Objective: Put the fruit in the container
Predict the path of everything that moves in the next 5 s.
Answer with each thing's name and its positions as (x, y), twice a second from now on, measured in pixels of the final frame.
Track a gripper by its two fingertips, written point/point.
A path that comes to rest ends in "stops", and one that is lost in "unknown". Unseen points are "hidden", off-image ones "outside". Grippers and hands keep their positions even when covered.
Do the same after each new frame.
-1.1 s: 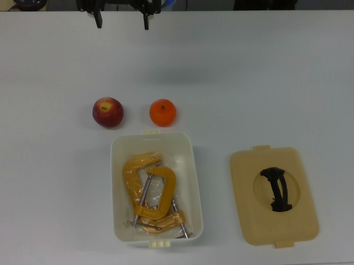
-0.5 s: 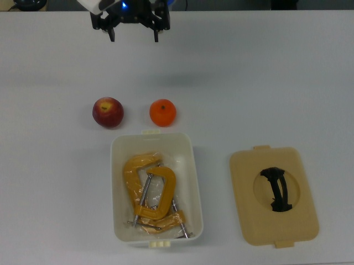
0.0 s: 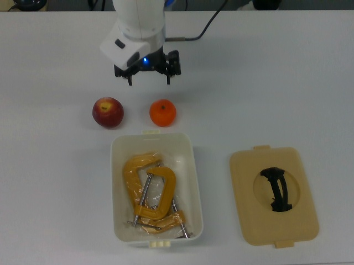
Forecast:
orange: (163, 113) (163, 113) (163, 113) (164, 112) (163, 118) (162, 168) (159, 205) (158, 209) stops
gripper: (132, 82)/(167, 81) (142, 106)/(173, 102) (149, 111)/(178, 107) (152, 110)/(176, 107) (143, 95)/(173, 93) (146, 149)/(179, 148) (135, 119)/(176, 118) (108, 93)/(143, 89) (94, 105)/(127, 101) (95, 113)/(124, 110) (84, 107)/(117, 104)

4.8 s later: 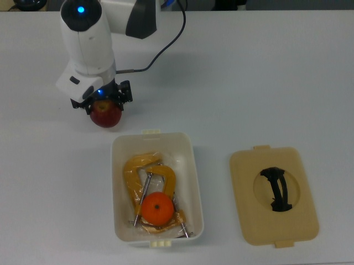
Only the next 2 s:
orange: (158, 209) (158, 209) (158, 209) (158, 220) (164, 222)
red apple: (106, 113) (117, 114) (156, 151) (153, 183) (153, 188)
gripper: (90, 112)/(120, 109) (99, 108)/(135, 105) (145, 148)/(182, 147) (142, 146)/(182, 146) (122, 67)/(162, 70)

